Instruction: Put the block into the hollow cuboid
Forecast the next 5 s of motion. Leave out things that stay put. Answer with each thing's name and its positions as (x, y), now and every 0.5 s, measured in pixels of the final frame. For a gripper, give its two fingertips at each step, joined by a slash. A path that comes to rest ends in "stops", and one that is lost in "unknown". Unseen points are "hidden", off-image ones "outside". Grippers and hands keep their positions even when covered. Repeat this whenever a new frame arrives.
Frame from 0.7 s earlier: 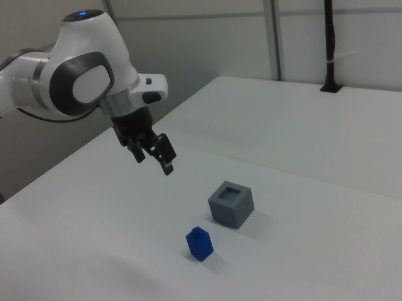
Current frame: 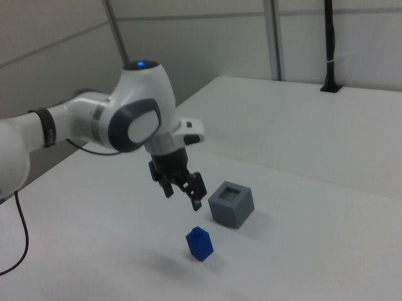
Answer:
blue block: (200, 244) (200, 244) (201, 240) (207, 219) (213, 199) (218, 186) (222, 185) (226, 185) (227, 186) (227, 189) (227, 190)
gripper: (198, 208)/(172, 197) (210, 240)/(184, 229) (214, 246)/(189, 235) (207, 237)/(194, 231) (213, 189)/(199, 186) (230, 181)/(215, 179) (232, 182)/(218, 179) (233, 182)/(220, 178) (231, 187)/(217, 183) (233, 184)/(210, 175) (196, 168)/(170, 158)

